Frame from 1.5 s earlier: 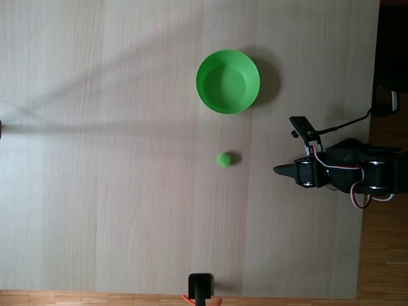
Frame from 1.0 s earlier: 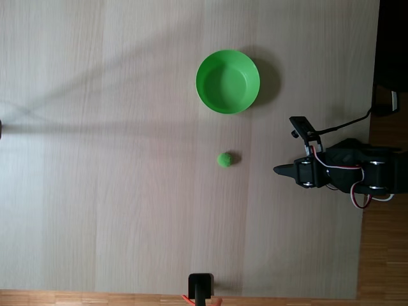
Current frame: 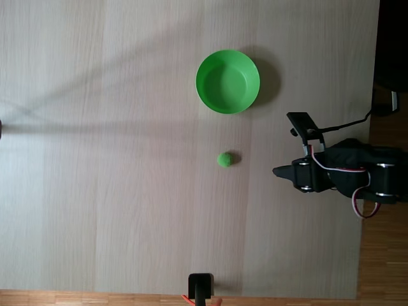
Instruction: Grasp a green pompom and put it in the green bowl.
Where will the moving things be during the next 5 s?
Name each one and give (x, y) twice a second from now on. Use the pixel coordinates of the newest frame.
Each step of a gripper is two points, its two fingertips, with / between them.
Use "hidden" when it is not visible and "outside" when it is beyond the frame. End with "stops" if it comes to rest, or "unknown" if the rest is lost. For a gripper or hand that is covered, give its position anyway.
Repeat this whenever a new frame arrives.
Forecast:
gripper: (274, 167)/(274, 167) (243, 167)/(242, 167) (237, 165)/(217, 167) (238, 160)/(210, 163) (236, 158)/(209, 160) (236, 159)/(209, 161) (235, 159)/(219, 160) (235, 155)/(221, 156) (236, 155)/(227, 156) (231, 154)/(229, 154) (238, 96)/(236, 95)

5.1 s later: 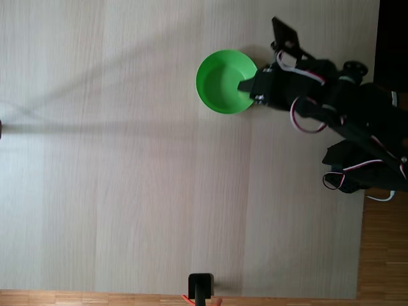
gripper: (244, 81)/(242, 80) (251, 70)/(243, 68) (251, 82)/(225, 76) (260, 138)/(252, 140) (272, 170)/(272, 170) (276, 169)/(276, 169) stops

